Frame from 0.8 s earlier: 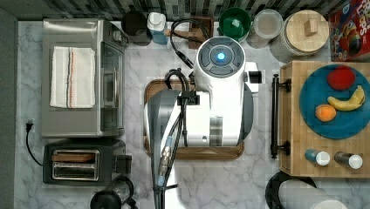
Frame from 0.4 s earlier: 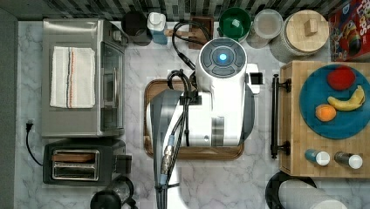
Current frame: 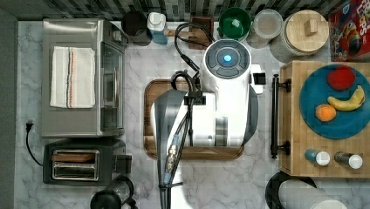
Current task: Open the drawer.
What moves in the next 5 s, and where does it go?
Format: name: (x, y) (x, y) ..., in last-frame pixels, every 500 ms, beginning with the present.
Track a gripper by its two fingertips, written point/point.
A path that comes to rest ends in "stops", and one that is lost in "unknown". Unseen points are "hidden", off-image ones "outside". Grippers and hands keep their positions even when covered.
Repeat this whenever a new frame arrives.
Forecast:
gripper: (230, 107)/(207, 88) (240, 102)/(213, 94) (255, 111)/(228, 110) (274, 112)/(248, 112) (284, 102)/(257, 103) (280, 103)/(255, 105) (281, 103)/(256, 105) (286, 106)/(260, 108) (288, 103)/(262, 105) (278, 106)/(252, 104) (260, 104)/(235, 100)

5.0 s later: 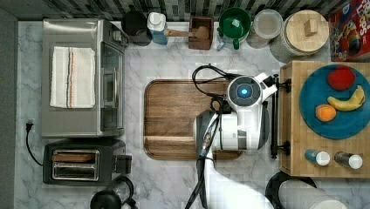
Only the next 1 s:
gripper: (260, 104)/(235, 100) (244, 107)/(220, 103) (231, 112)/(208, 107)

